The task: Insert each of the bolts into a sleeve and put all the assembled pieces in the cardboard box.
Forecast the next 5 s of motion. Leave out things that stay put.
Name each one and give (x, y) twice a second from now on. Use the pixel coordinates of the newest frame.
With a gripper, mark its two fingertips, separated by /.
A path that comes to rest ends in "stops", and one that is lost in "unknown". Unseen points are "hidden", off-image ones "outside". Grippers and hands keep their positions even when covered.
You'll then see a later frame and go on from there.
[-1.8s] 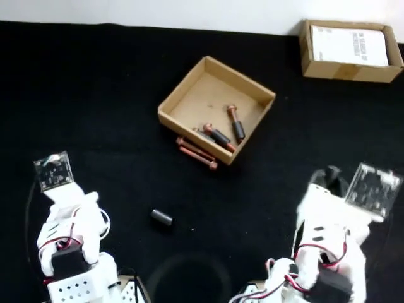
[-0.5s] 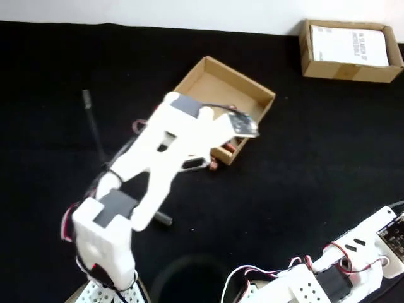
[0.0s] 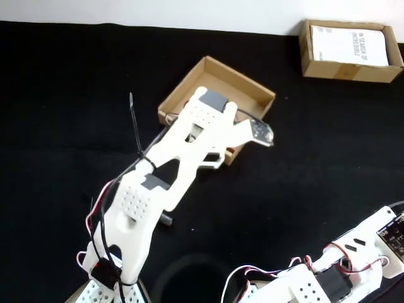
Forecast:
right gripper: (403, 203)/(403, 214) (403, 196)/(403, 207) (403, 196)/(403, 207) (403, 196)/(403, 207) (403, 194)/(403, 206) (403, 193)/(403, 205) (403, 191)/(403, 201) (403, 190)/(403, 200) stops

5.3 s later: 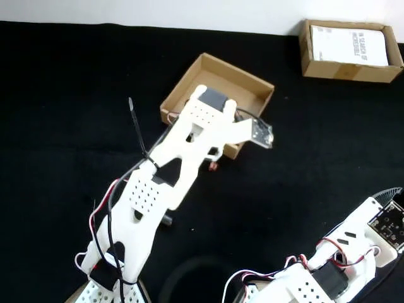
black sleeve: hidden hidden hidden hidden hidden hidden hidden hidden (346, 174) (282, 165) (234, 169)
left gripper: (203, 146)/(199, 161) (206, 150)/(203, 160) (212, 138)/(211, 152) (216, 129)/(217, 149) (209, 142)/(210, 164) (209, 143)/(211, 163) (209, 147)/(212, 162) (209, 153)/(211, 163) (210, 118)/(214, 125) (201, 114)/(207, 118) (186, 146)/(193, 150)
right gripper: (401, 189)/(403, 199) (401, 189)/(403, 199) (400, 188)/(403, 198) (400, 187)/(403, 198) (400, 187)/(403, 198) (400, 187)/(403, 198) (400, 187)/(403, 198) (396, 185)/(403, 195) (339, 169)/(352, 176) (274, 163)/(289, 165) (226, 169)/(241, 165)

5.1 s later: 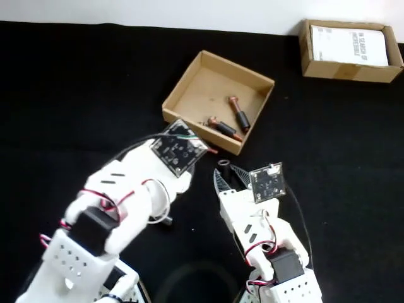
copper bolt: hidden (203, 130) (212, 115) (217, 108) (220, 106) (221, 107) (221, 109) (222, 109) (225, 110) (231, 106) (233, 104)
black sleeve: (224, 169) (226, 154) (227, 146) (227, 146) (227, 146) (227, 146) (227, 146) hidden hidden hidden hidden
left gripper: (183, 152)/(190, 156) (198, 127)/(209, 131) (206, 109)/(219, 114) (211, 101)/(225, 106) (214, 97)/(229, 102) (215, 99)/(229, 103) (216, 101)/(230, 105) (216, 102)/(230, 105) (219, 102)/(232, 107) (225, 97)/(238, 103) (227, 95)/(240, 101)
right gripper: (217, 170)/(231, 165) (217, 154)/(233, 149) (219, 146)/(234, 141) stops

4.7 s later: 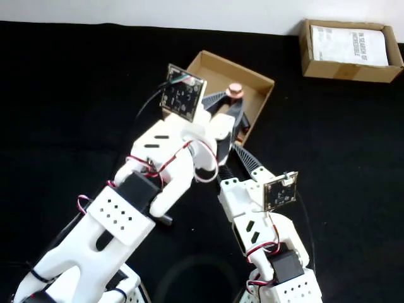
copper bolt: (234, 102) (233, 105) (231, 114) (228, 133) (226, 144) (242, 141) (244, 106) hidden hidden hidden hidden
black sleeve: hidden hidden hidden hidden (226, 149) (242, 144) (244, 111) hidden hidden hidden hidden
left gripper: (228, 93)/(241, 100) (227, 96)/(240, 102) (225, 106)/(238, 111) (222, 126)/(235, 132) (203, 138)/(226, 146) (157, 154)/(179, 159) (116, 162)/(129, 164) (107, 169)/(116, 169) (107, 172)/(116, 172) (106, 173)/(115, 173) (97, 179)/(105, 178)
right gripper: (218, 148)/(233, 145) (219, 147)/(234, 143) (220, 147)/(235, 142) (220, 147)/(236, 143) (219, 149)/(234, 144) (233, 144)/(250, 141) (236, 111)/(252, 107) (232, 98)/(245, 93) (229, 109)/(241, 104) (224, 117)/(238, 110) (213, 133)/(228, 125)

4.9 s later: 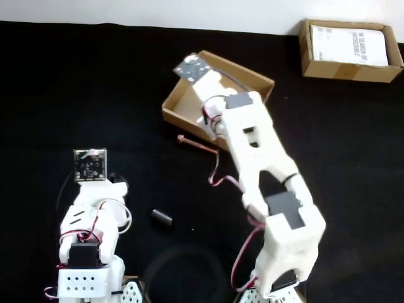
black sleeve: (162, 218) (162, 218) (162, 218) hidden hidden hidden (203, 155) (233, 177) (245, 207) (251, 205) (258, 204)
left gripper: (105, 174)/(114, 174) (65, 196)/(73, 194) (57, 201)/(64, 198) (57, 201)/(64, 198) (57, 201)/(64, 198) (57, 201)/(64, 198) (67, 200)/(75, 197) (82, 198)/(91, 195) (96, 173)/(114, 171) (136, 145)/(156, 150) (159, 137)/(175, 147)
right gripper: (221, 122)/(235, 116) (180, 175)/(196, 162) (162, 212)/(175, 198) (158, 223)/(168, 209) (158, 223)/(165, 211) (164, 203)/(171, 193) (186, 171)/(196, 162) (226, 181)/(241, 174) (236, 212)/(252, 207) (242, 209)/(259, 205) (249, 207)/(266, 204)

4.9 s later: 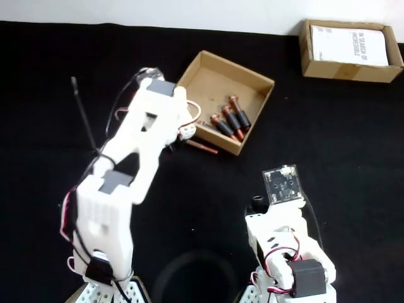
copper bolt: (197, 145) (200, 140) (200, 138) (200, 138) (199, 140) (196, 143) (194, 146) (209, 118) hidden hidden (199, 110)
black sleeve: (258, 204) (258, 205) (258, 206) (258, 206) (258, 204) (258, 202) (258, 199) (256, 157) (252, 140) stops
left gripper: (157, 139)/(173, 150) (166, 131)/(182, 138) (170, 123)/(186, 127) (172, 123)/(185, 124) (175, 127)/(187, 126) (179, 131)/(190, 129) (184, 134)/(193, 131) (203, 105)/(213, 105) (195, 85)/(206, 87) (192, 92)/(203, 96) (192, 105)/(204, 110)
right gripper: (249, 206)/(266, 204) (248, 208)/(265, 205) (248, 209)/(265, 206) (248, 209)/(265, 206) (248, 207)/(265, 204) (248, 204)/(265, 201) (249, 201)/(265, 198) (247, 155)/(264, 153) (243, 137)/(260, 135) stops

